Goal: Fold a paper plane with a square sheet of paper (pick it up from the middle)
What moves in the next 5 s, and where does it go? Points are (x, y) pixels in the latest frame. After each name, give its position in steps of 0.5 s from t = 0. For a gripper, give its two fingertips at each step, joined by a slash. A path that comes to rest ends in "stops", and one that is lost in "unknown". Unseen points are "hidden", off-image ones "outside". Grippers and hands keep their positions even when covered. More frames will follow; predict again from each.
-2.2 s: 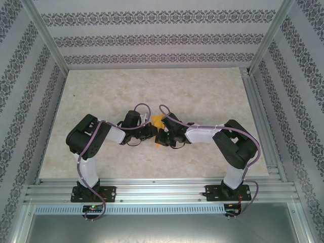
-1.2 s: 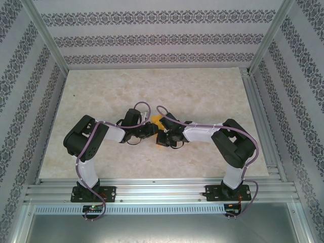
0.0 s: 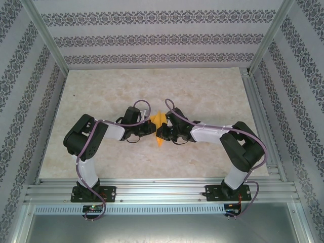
robot's left gripper: (157, 129)/(157, 129) (156, 129)/(157, 129) (156, 129)/(157, 129) (156, 129)/(157, 129) (157, 129)/(157, 129) (157, 129)/(157, 129) (157, 129)/(157, 129) (157, 129)/(158, 129) (154, 125)/(157, 123) (154, 117)/(154, 117) (157, 125)/(157, 125)
robot's right gripper: (156, 136)/(157, 136) (156, 138)/(156, 138) (156, 139)/(157, 139) (156, 135)/(156, 135) (157, 136)/(157, 136) (158, 137)/(158, 137) (155, 139)/(155, 139) (157, 143)/(157, 143) stops

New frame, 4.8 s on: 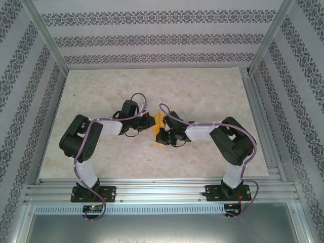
robot's right gripper: (157, 142)/(157, 142) (157, 142)/(157, 142) (157, 142)/(157, 142) (155, 133)/(155, 133) (156, 137)/(156, 137) (156, 139)/(157, 140) (154, 144)/(154, 144) (154, 140)/(154, 140) (161, 126)/(161, 126) (160, 129)/(160, 129) (159, 134)/(159, 134)

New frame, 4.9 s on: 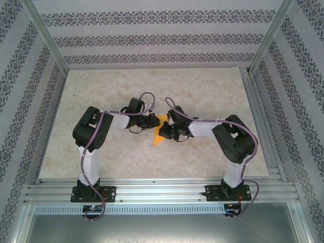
robot's right gripper: (159, 135)/(159, 135) (158, 135)/(158, 135) (160, 130)/(160, 130) (161, 130)/(161, 130) (162, 128)/(162, 128) (162, 122)/(162, 122) (163, 125)/(163, 125) (163, 116)/(164, 116) (165, 119)/(165, 119) (169, 116)/(169, 116) (172, 109)/(172, 110)

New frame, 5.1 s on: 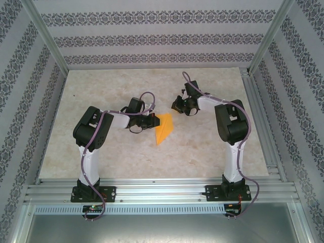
orange folded paper: (163, 127) (164, 127) (163, 126) (163, 126) (163, 126) (163, 127) (163, 129) (162, 132) stops
robot's left gripper: (161, 125)/(161, 125) (161, 125)/(161, 125) (160, 124)/(161, 124) (160, 122)/(161, 121) (160, 124)/(160, 124) (160, 124)/(160, 124) (160, 124)/(160, 124) (160, 124)/(160, 124) (155, 119)/(159, 118) (154, 135)/(155, 135) (159, 137)/(164, 138)
robot's right gripper: (172, 109)/(172, 109) (164, 119)/(164, 119) (166, 116)/(166, 116) (162, 132)/(162, 132) (159, 136)/(160, 136) (155, 140)/(155, 140) (153, 144)/(153, 144) (153, 150)/(154, 150) (167, 141)/(171, 143) (169, 138)/(173, 141) (176, 135)/(180, 137)

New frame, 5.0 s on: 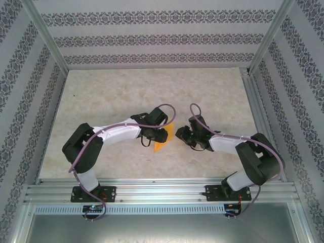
orange folded paper: (163, 134) (163, 134) (162, 132) (165, 127) (167, 122) (168, 123) (168, 127) (166, 129) (163, 130) (161, 130) (160, 130)
robot's left gripper: (159, 137)/(164, 139) (156, 139)/(161, 142) (154, 138)/(158, 140) (156, 138)/(156, 138) (161, 126)/(162, 126) (167, 134)/(168, 134) (166, 135)/(167, 135) (161, 137)/(163, 134) (149, 138)/(153, 135) (148, 136)/(154, 134) (147, 133)/(153, 130)
robot's right gripper: (176, 135)/(180, 137) (177, 135)/(181, 137) (177, 135)/(180, 138) (177, 135)/(181, 138) (192, 127)/(195, 130) (184, 129)/(185, 130) (168, 128)/(168, 128) (167, 133)/(167, 133) (166, 135)/(166, 135) (165, 133)/(166, 134) (177, 111)/(190, 112)

